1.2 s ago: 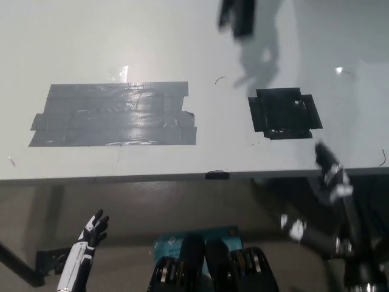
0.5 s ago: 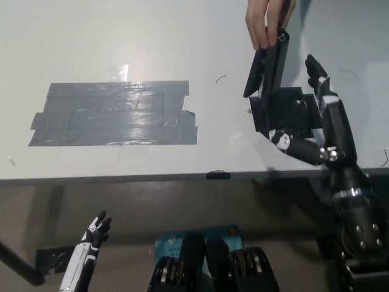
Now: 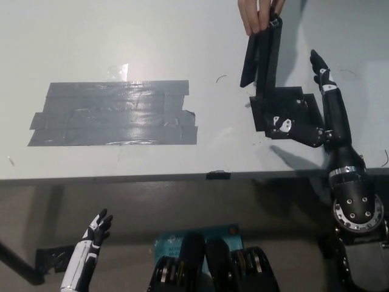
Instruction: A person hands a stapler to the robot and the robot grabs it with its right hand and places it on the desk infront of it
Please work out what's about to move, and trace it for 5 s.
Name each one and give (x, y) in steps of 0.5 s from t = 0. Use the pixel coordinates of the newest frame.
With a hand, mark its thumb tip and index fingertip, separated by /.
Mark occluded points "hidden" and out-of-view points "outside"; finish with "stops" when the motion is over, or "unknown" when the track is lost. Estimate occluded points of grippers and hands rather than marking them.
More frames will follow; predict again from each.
black stapler: (263, 60) (272, 52) (278, 45) (280, 45) (282, 46) (274, 52) (270, 67) (265, 55) (228, 99) (227, 127) (226, 128)
right robot hand: (265, 121)/(313, 50) (264, 92)/(310, 27) (250, 71)/(298, 6) (247, 67)/(292, 6) (246, 59)/(287, 6) (250, 51)/(277, 23) (249, 63)/(271, 29) (246, 52)/(262, 12) (214, 106)/(214, 65) (213, 135)/(207, 99) (216, 141)/(206, 102)
left robot hand: (112, 216)/(106, 209) (113, 215)/(108, 209) (114, 213)/(109, 206) (116, 211)/(110, 203) (118, 209)/(112, 202) (119, 207)/(113, 200) (120, 203)/(115, 196) (121, 201)/(116, 194) (122, 200)/(117, 193) (124, 198)/(119, 190) (126, 194)/(121, 187)
human hand: (277, 15)/(264, 30) (285, 8)/(272, 21) (287, 0)/(275, 11) (286, 0)/(273, 11) (285, 0)/(272, 13) (280, 9)/(261, 21) (268, 34)/(251, 47) outside outside outside outside

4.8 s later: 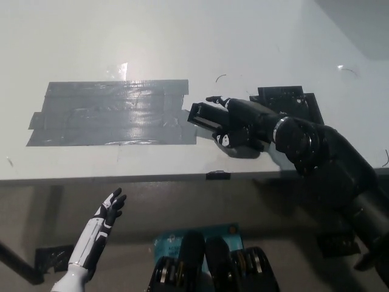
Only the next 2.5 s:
black stapler: (226, 127) (226, 131) (226, 139) stops
right robot hand: (213, 135)/(206, 99) (222, 149)/(207, 106) (225, 156)/(210, 109) (236, 119)/(224, 58) (283, 20)/(371, 0) (325, 159)/(353, 58)
left robot hand: (126, 195)/(120, 188) (126, 192)/(121, 185) (126, 190)/(120, 184) (126, 187)/(121, 180) (126, 187)/(122, 180) (126, 201)/(120, 194)

